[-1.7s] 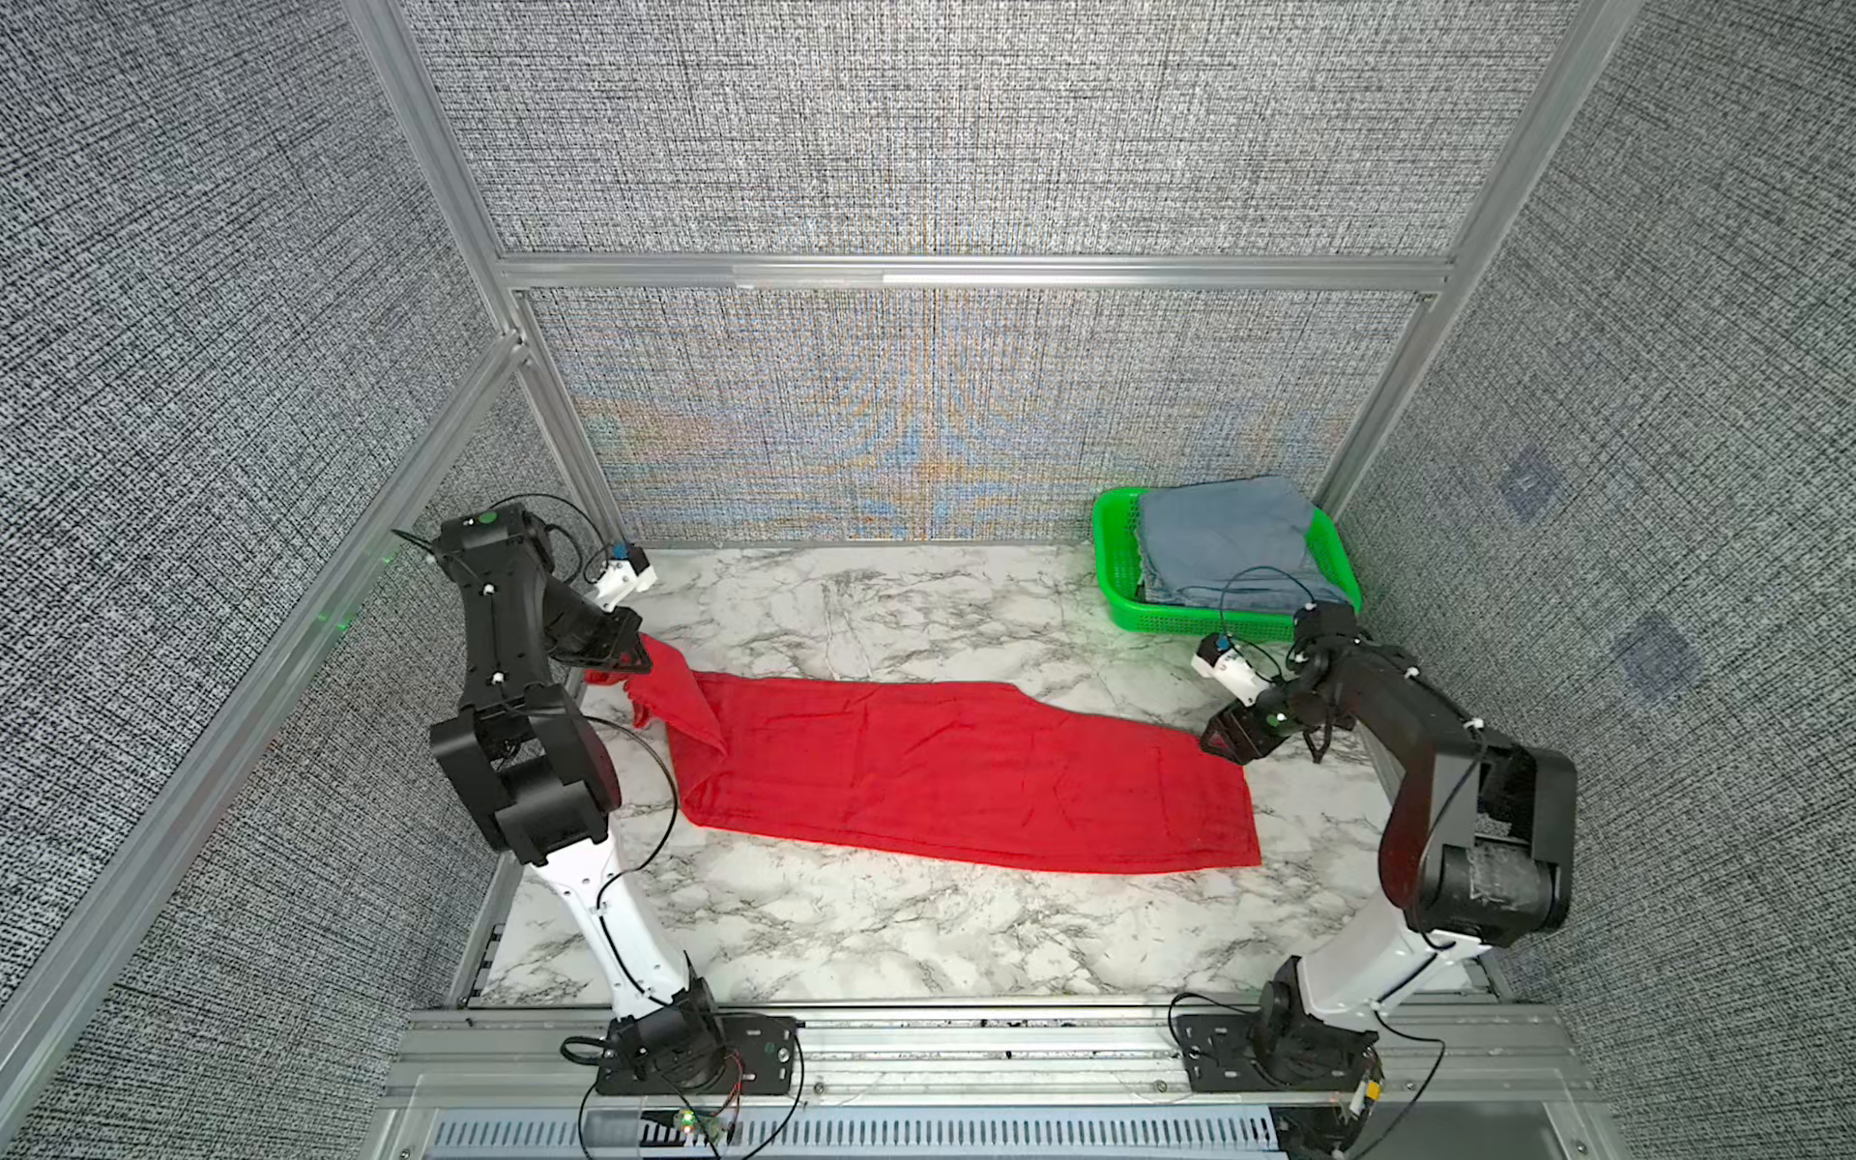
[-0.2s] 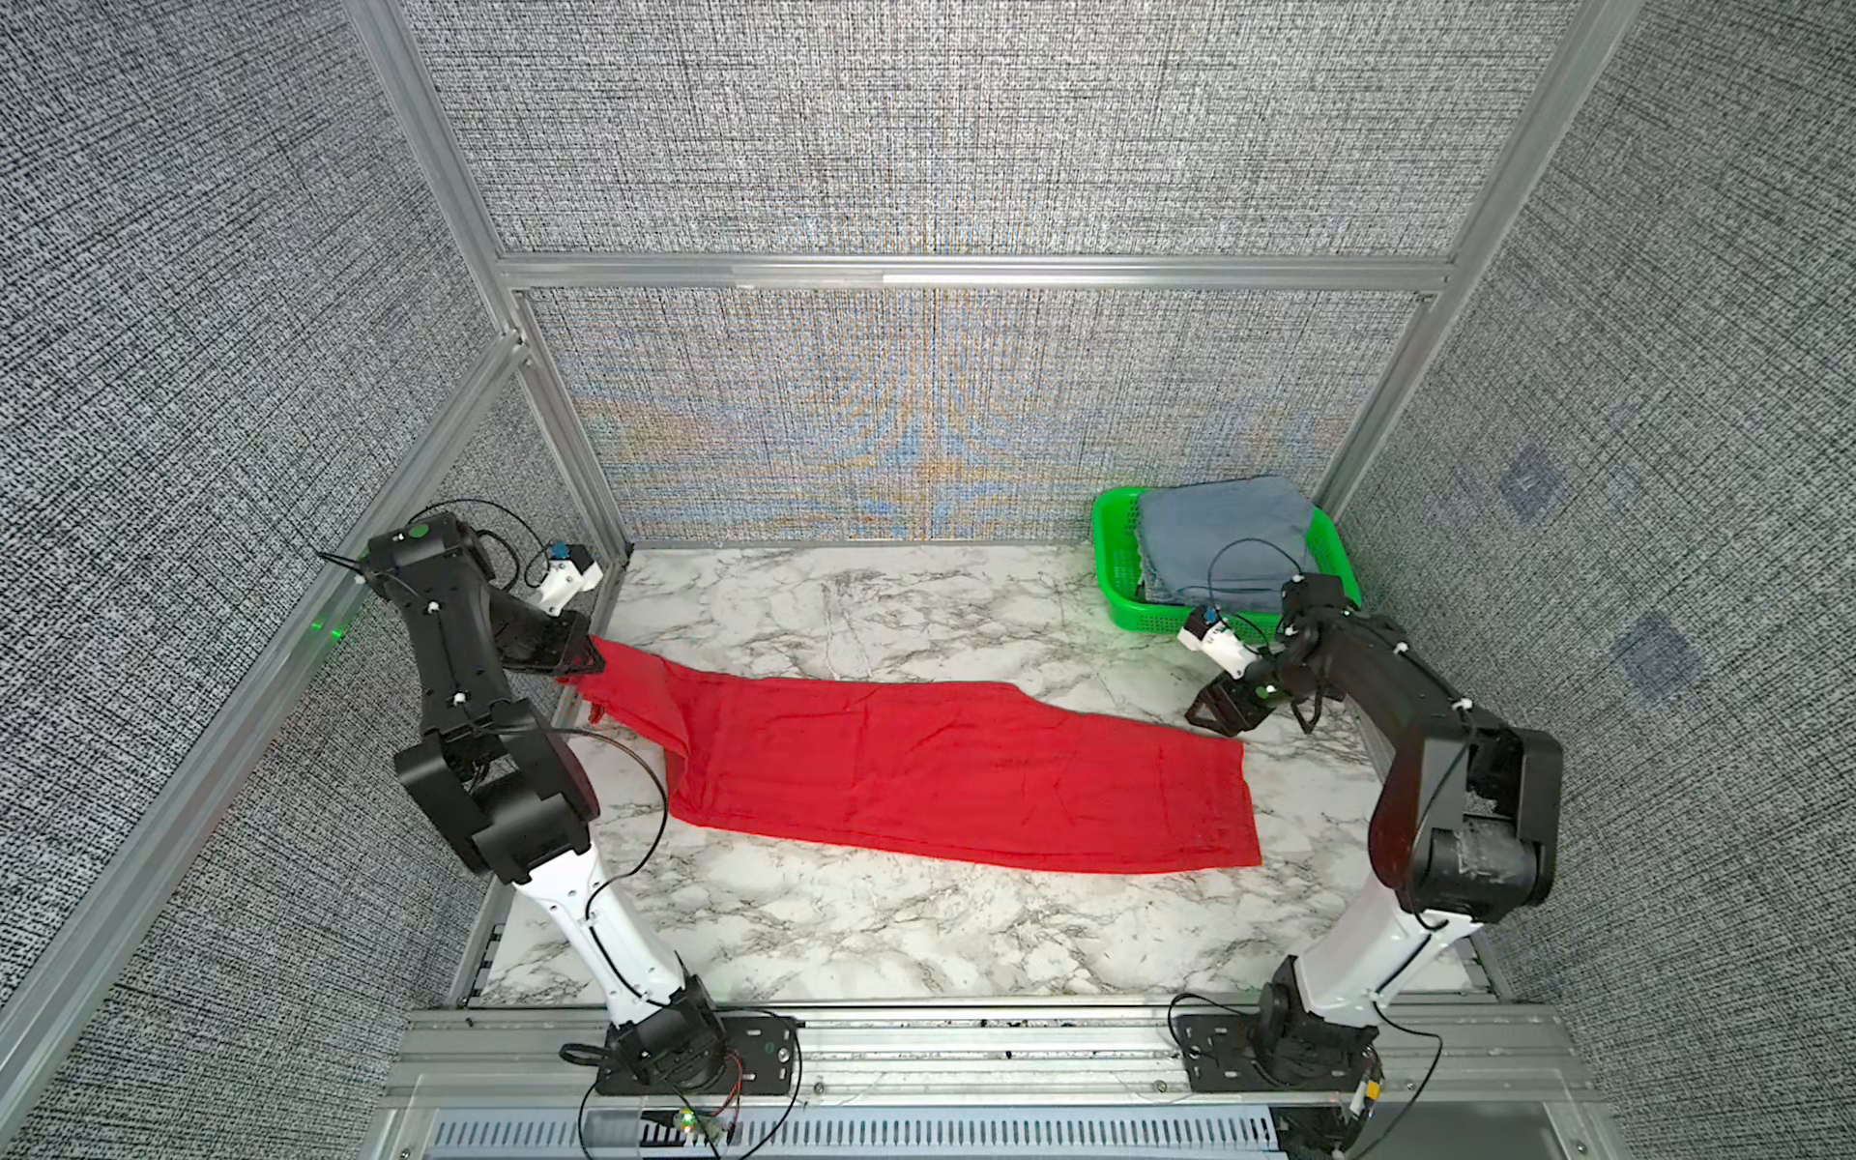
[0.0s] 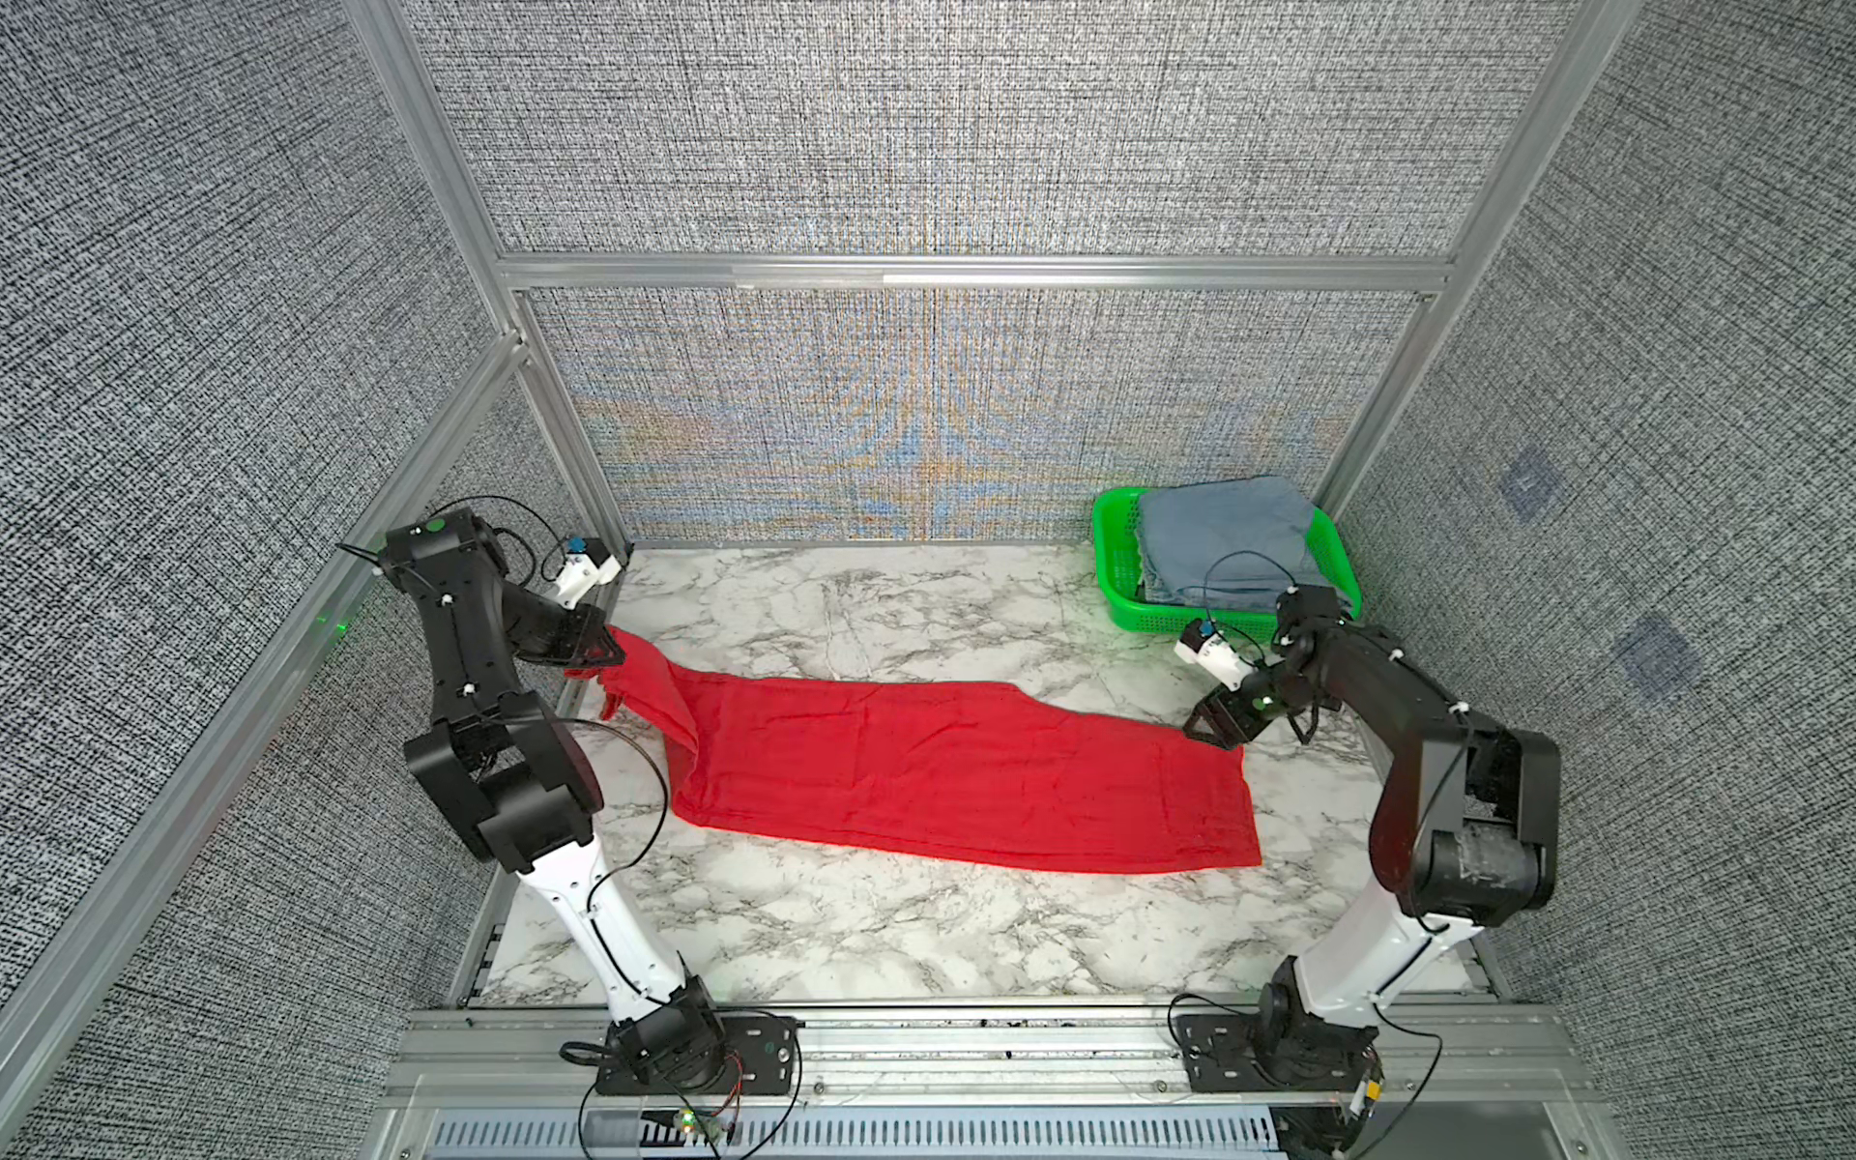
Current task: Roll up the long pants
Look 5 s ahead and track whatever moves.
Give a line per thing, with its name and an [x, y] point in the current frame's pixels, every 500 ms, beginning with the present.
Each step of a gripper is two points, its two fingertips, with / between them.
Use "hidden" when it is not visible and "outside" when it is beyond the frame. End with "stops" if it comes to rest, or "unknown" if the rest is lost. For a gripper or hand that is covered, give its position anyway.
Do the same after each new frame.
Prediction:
red long pants: [925, 768] [935, 771] [949, 772] [964, 773] [982, 774] [1001, 774] [1013, 774] [1021, 777] [1030, 777] [1039, 777] [1047, 777]
robot's left gripper: [614, 659]/[620, 659] [649, 638]/[655, 639] [757, 598]/[763, 601] [829, 627]/[834, 631] [908, 624]/[913, 629] [996, 641]/[1000, 646] [1058, 660]/[1061, 666] [1106, 685]/[1110, 692] [1142, 699]/[1146, 706] [1174, 725]/[1177, 732] [1181, 740]/[1203, 785]
robot's right gripper: [1186, 731]/[1213, 708] [1186, 732]/[1213, 708] [1185, 727]/[1213, 703] [1185, 726]/[1214, 703] [1186, 724]/[1216, 701] [1244, 714]/[1282, 699] [1262, 732]/[1301, 720] stops

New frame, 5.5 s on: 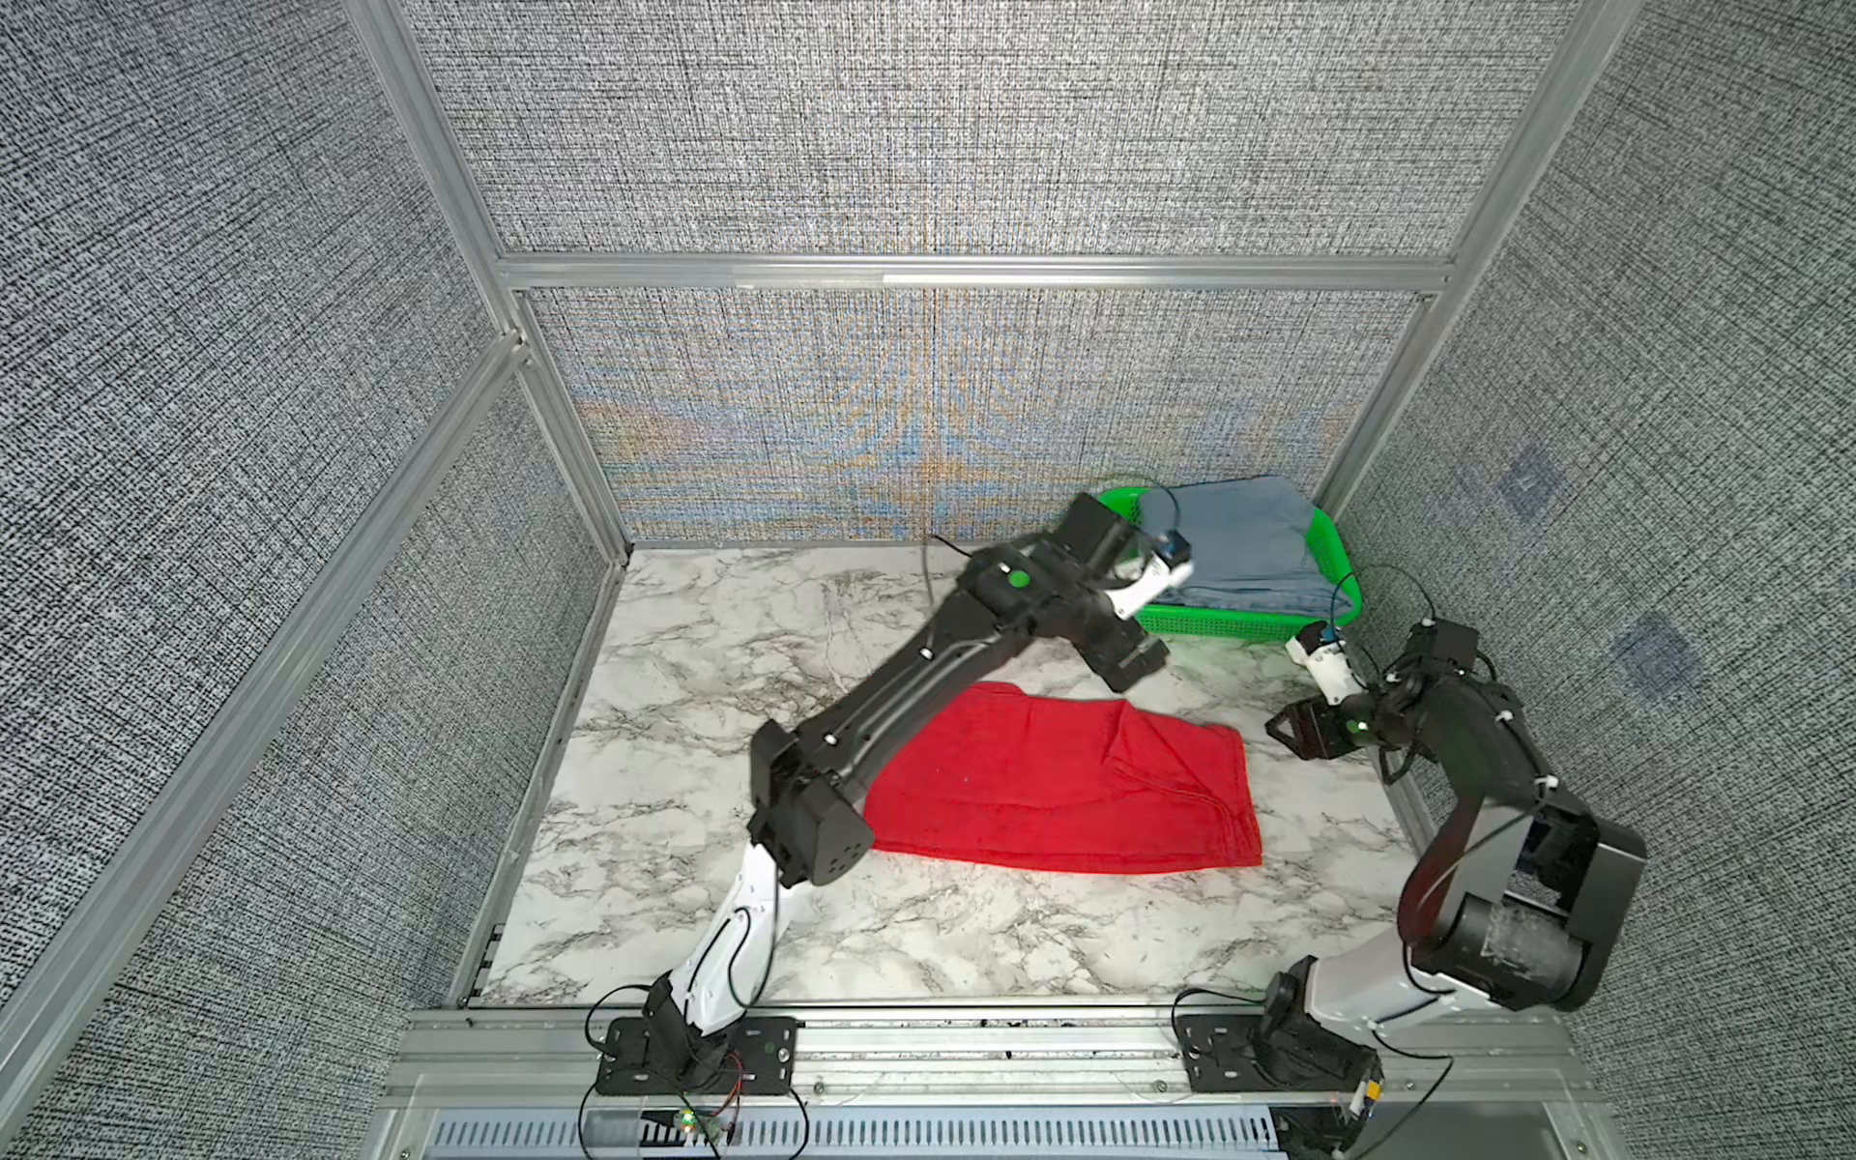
robot's left gripper: [1107, 604]/[1158, 665] [845, 638]/[905, 675] [778, 655]/[841, 683] [786, 648]/[849, 675] [787, 648]/[849, 675] [786, 650]/[848, 678] [786, 653]/[848, 682] [788, 657]/[849, 686] [792, 666]/[852, 697] [826, 715]/[874, 743] [864, 682]/[904, 713]
robot's right gripper: [1267, 727]/[1306, 714] [1188, 748]/[1215, 719] [1110, 744]/[1132, 713] [1118, 787]/[1138, 758] [1120, 778]/[1132, 762] [1125, 769]/[1130, 763] [1152, 738]/[1155, 735] [1187, 741]/[1210, 726] [1207, 722]/[1237, 706] [1214, 741]/[1247, 724] [1186, 774]/[1212, 753]

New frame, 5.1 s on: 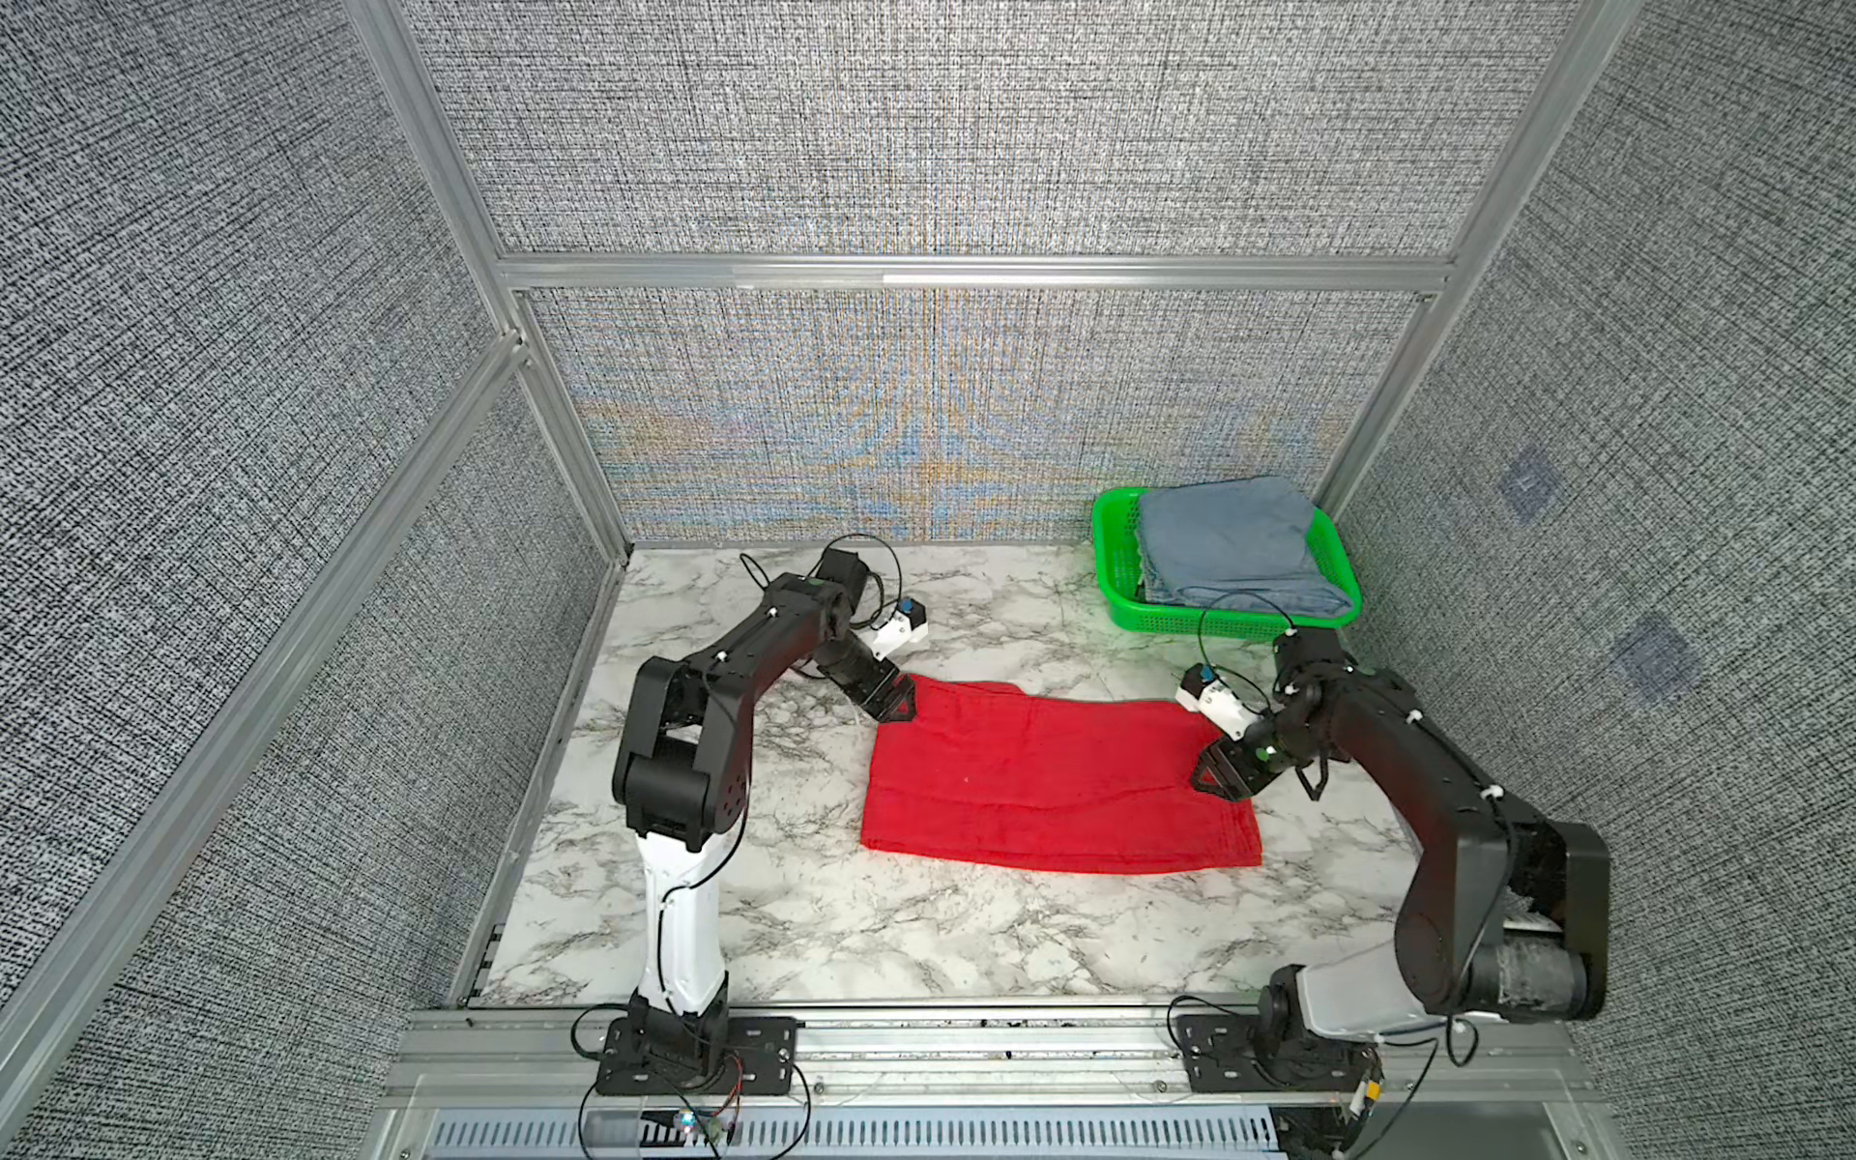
red long pants: [1053, 777] [1053, 777] [1048, 775] [1040, 772] [1017, 761] [990, 749] [963, 737] [955, 739] [947, 742] stops
robot's left gripper: [873, 684]/[911, 715] [874, 683]/[907, 710] [889, 706]/[912, 722] [878, 727]/[881, 729] [847, 762]/[850, 765] [838, 778]/[841, 781] [865, 808]/[867, 811] [860, 814]/[870, 826] [790, 708]/[844, 749] [774, 726]/[828, 764] [778, 733]/[831, 770]
robot's right gripper: [1194, 783]/[1221, 762] [1231, 797]/[1266, 782] [1216, 813]/[1247, 800] [1214, 784]/[1218, 782] [1149, 717]/[1153, 714] [1090, 660]/[1093, 656] [1041, 619]/[1045, 615] [1019, 608]/[1031, 598] [1014, 593]/[1047, 562] [987, 735]/[1007, 697] [1012, 685]/[1043, 659]

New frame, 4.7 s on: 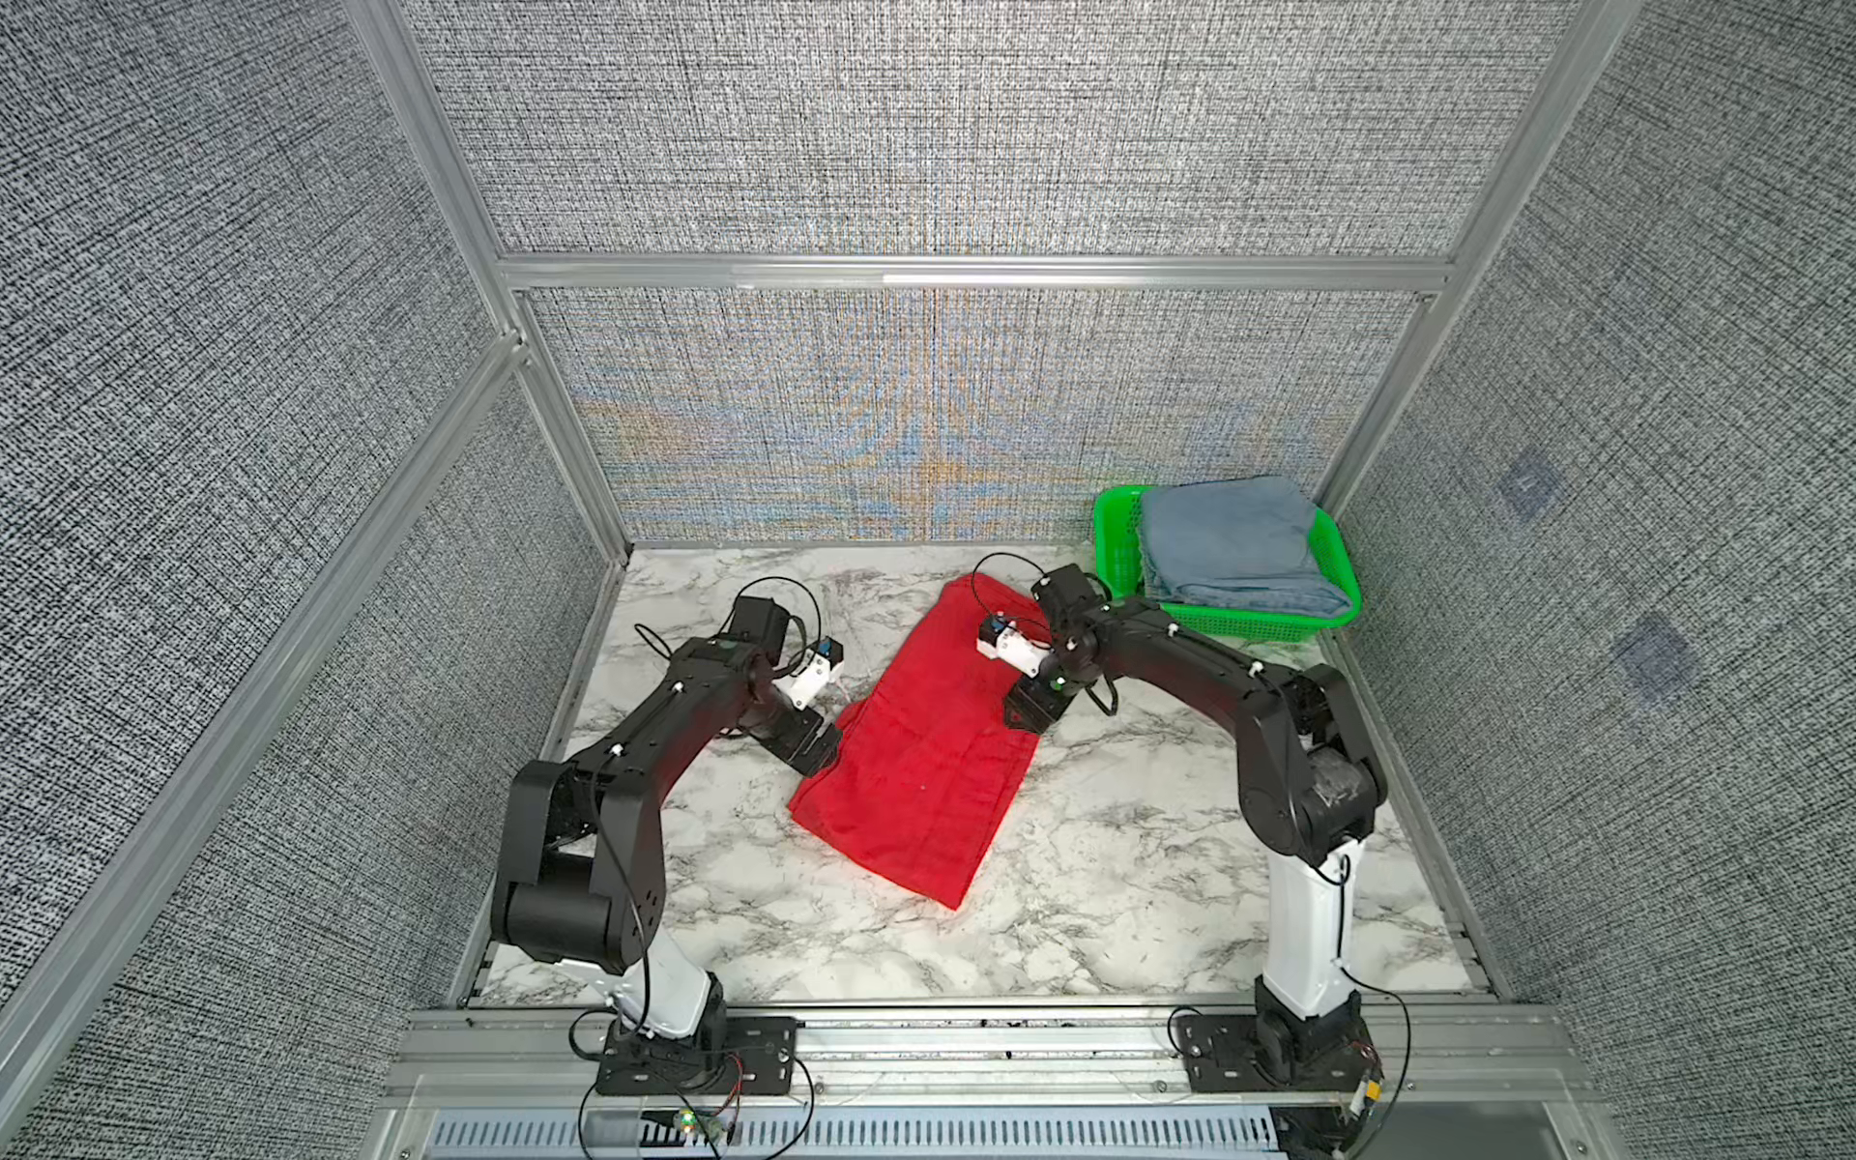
red long pants: [940, 745] [940, 745] [940, 745] [948, 726] [954, 710] stops
robot's left gripper: [777, 722]/[831, 759] [777, 731]/[830, 770] [779, 726]/[831, 764] [780, 722]/[832, 761] [784, 721]/[836, 759] [833, 751]/[869, 807] [825, 728]/[862, 786] [834, 722]/[872, 771] [806, 752]/[843, 804] [823, 743]/[859, 790] [867, 691]/[903, 724]
robot's right gripper: [1006, 721]/[1032, 688] [1024, 673]/[1059, 652] [1033, 669]/[1068, 654] [1036, 629]/[1046, 625] [1047, 633]/[1076, 615] [995, 723]/[1011, 691] [1011, 756]/[1025, 724] [1015, 790]/[1025, 755] [1015, 789]/[1024, 754] [1031, 736]/[1050, 708] [1027, 701]/[1050, 682]

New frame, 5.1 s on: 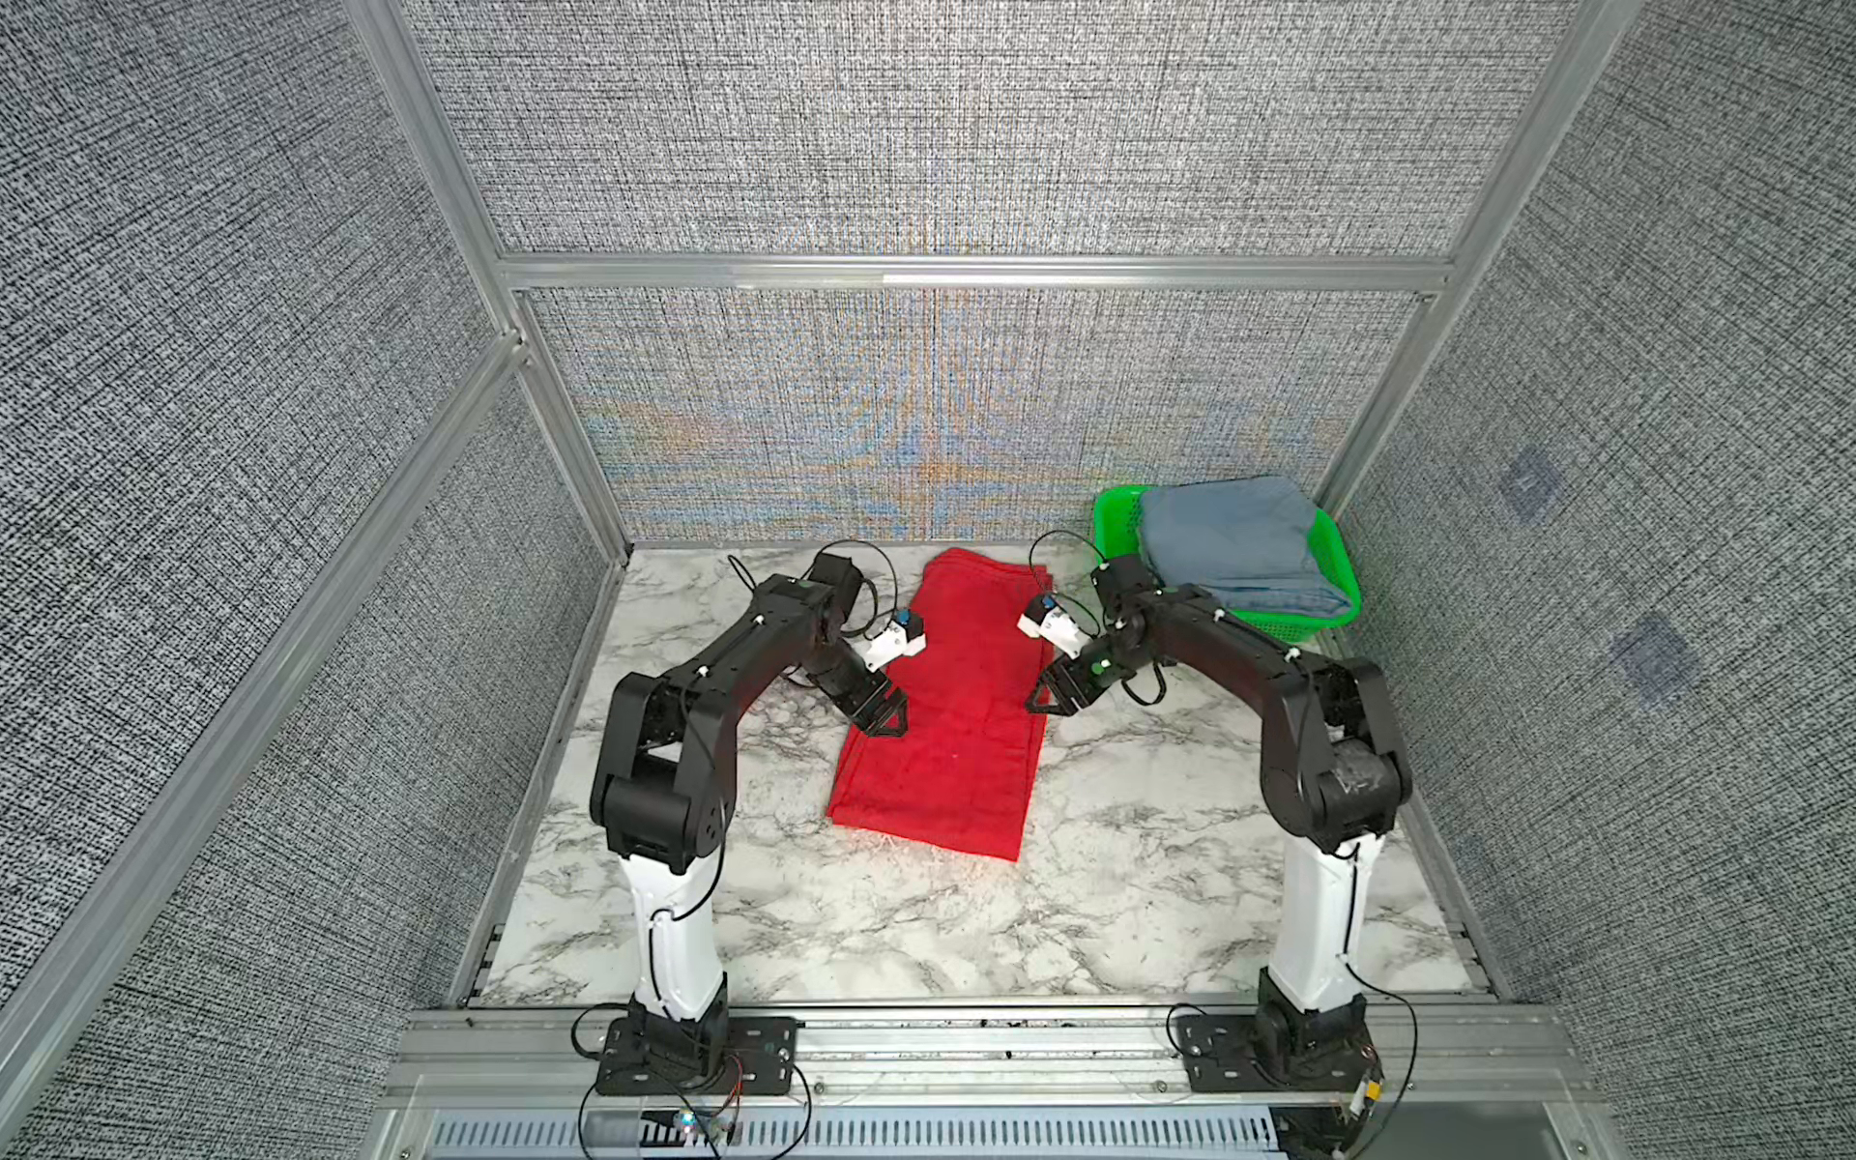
robot's left gripper: [868, 699]/[903, 731] [827, 686]/[870, 712] [821, 684]/[864, 710] [819, 691]/[863, 716] [813, 695]/[857, 722] [810, 702]/[854, 730] [814, 709]/[857, 737] [820, 727]/[859, 769] [869, 743]/[890, 812] [898, 789]/[911, 862] [909, 795]/[918, 862]
robot's right gripper: [1027, 707]/[1049, 688] [1033, 756]/[1051, 738] [1042, 838]/[1045, 814] [1024, 851]/[1023, 826] [1016, 858]/[1016, 840] [1015, 851]/[1015, 850] [1064, 834]/[1064, 833] [1073, 821]/[1085, 794] [1043, 786]/[1056, 745] [1050, 841]/[1061, 793] [1055, 855]/[1065, 807]

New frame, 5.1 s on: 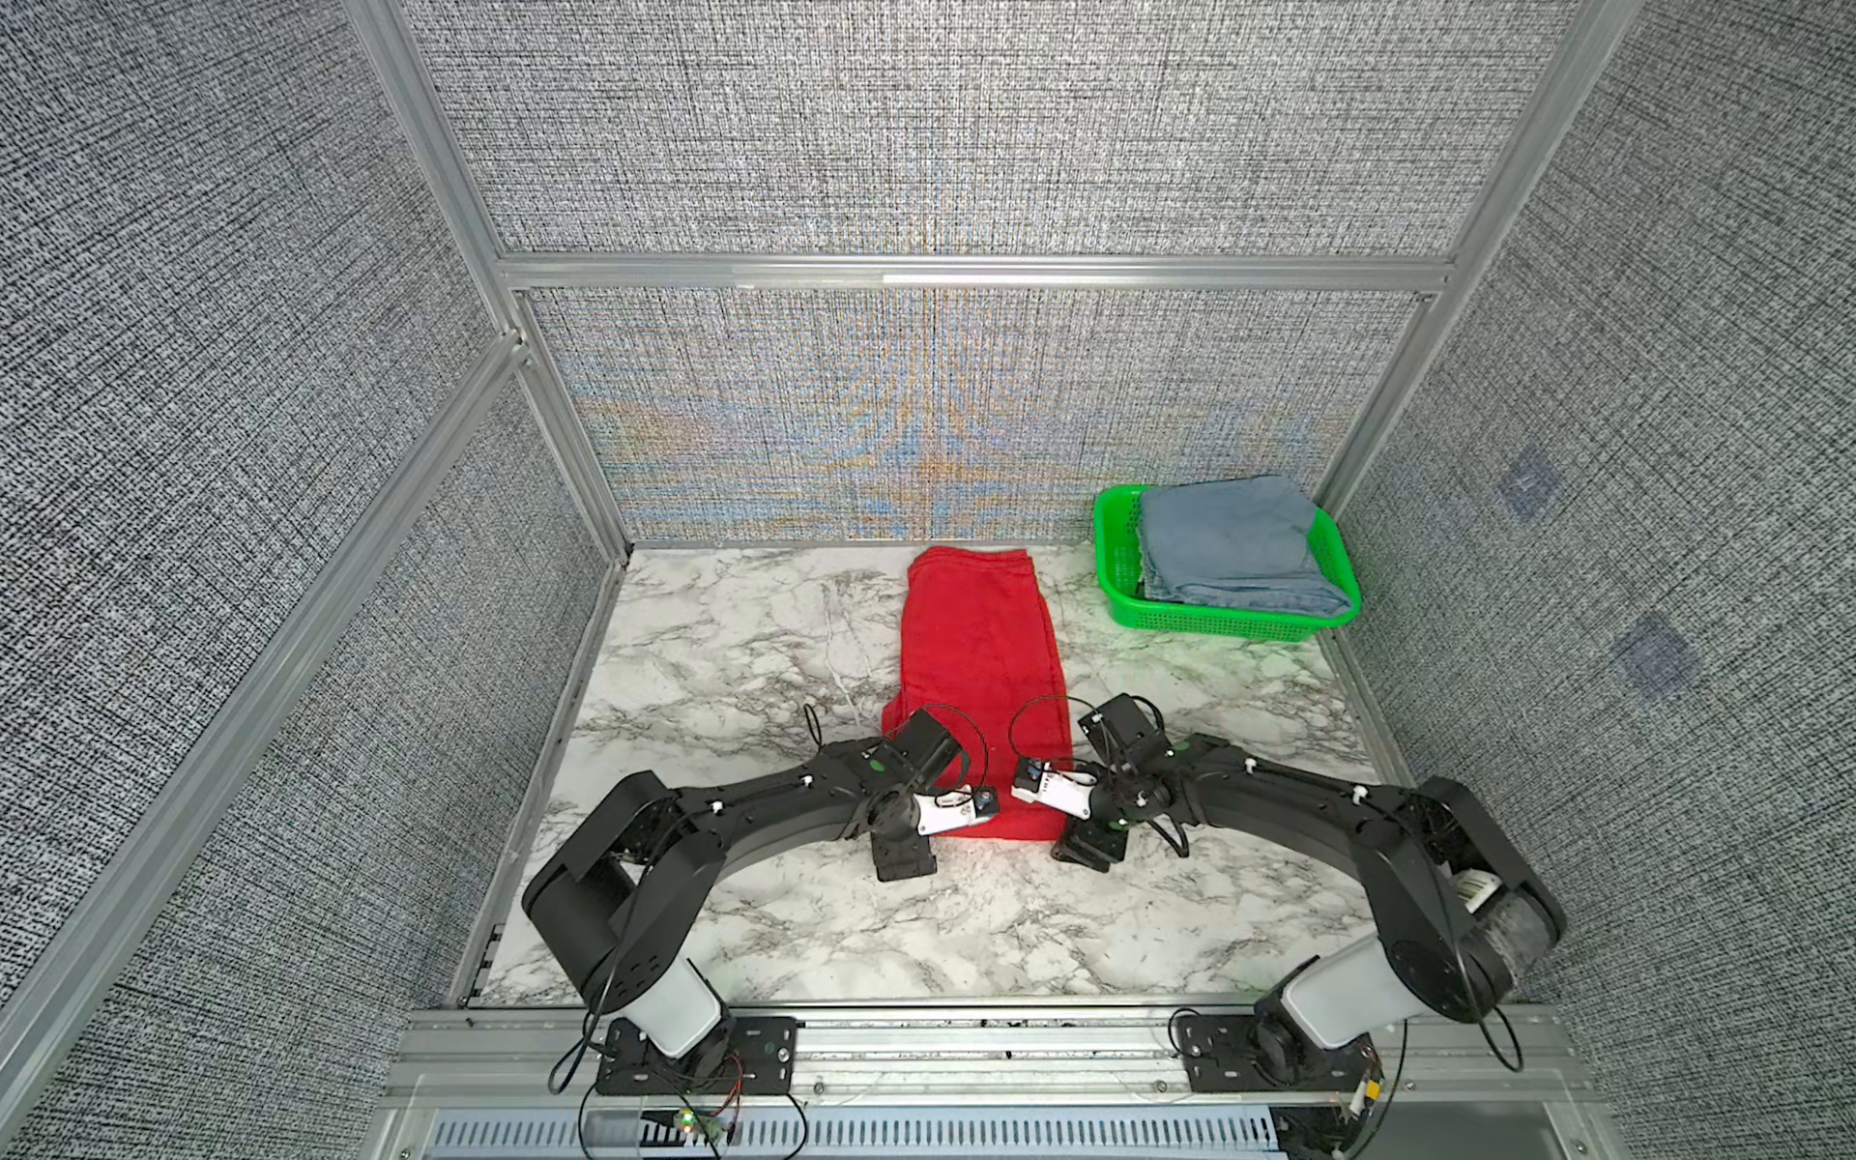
robot's left gripper: [909, 797]/[918, 864] [898, 799]/[905, 826] [900, 810]/[906, 835] [914, 829]/[915, 835] [921, 844]/[922, 850] [898, 817]/[900, 821] [891, 819]/[893, 823] [886, 821]/[888, 824] [881, 815]/[883, 818] [877, 804]/[880, 806] [833, 805]/[850, 820]
robot's right gripper: [1054, 856]/[1065, 808] [1055, 851]/[1065, 806] [1055, 832]/[1064, 800] [1059, 813]/[1061, 809] [1048, 809]/[1048, 805] [1048, 796]/[1049, 793] stops

